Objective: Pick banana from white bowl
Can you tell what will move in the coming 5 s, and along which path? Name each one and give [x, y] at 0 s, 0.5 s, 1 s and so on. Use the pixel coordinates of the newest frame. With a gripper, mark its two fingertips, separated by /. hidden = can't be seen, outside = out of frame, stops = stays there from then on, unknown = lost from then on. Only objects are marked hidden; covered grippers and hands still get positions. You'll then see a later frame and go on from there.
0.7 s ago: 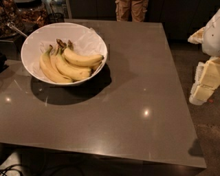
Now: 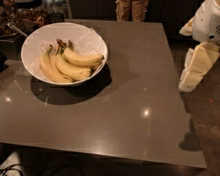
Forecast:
robot gripper: [186, 90]/[184, 80] [174, 76]/[172, 68] [162, 63]/[161, 55] [140, 59]/[140, 50] [125, 56]/[126, 47] [113, 53]/[114, 45] [100, 54]/[101, 45] [88, 56]/[89, 47] [82, 58]/[84, 49] [79, 60]/[81, 50] [77, 61]/[79, 51]

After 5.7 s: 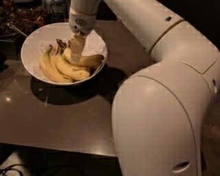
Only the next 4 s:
yellow banana: [82, 58] [82, 58] [82, 58] [83, 57] [84, 54] [87, 51] [91, 48] [93, 48] [95, 58]
robot gripper: [75, 63]/[77, 53] [75, 66]/[78, 54] [75, 67]/[78, 56] [78, 65]/[81, 56] [81, 63]/[84, 54] [87, 61]/[88, 52] [92, 60]/[92, 49] [95, 62]/[95, 50] [95, 71]/[96, 59]

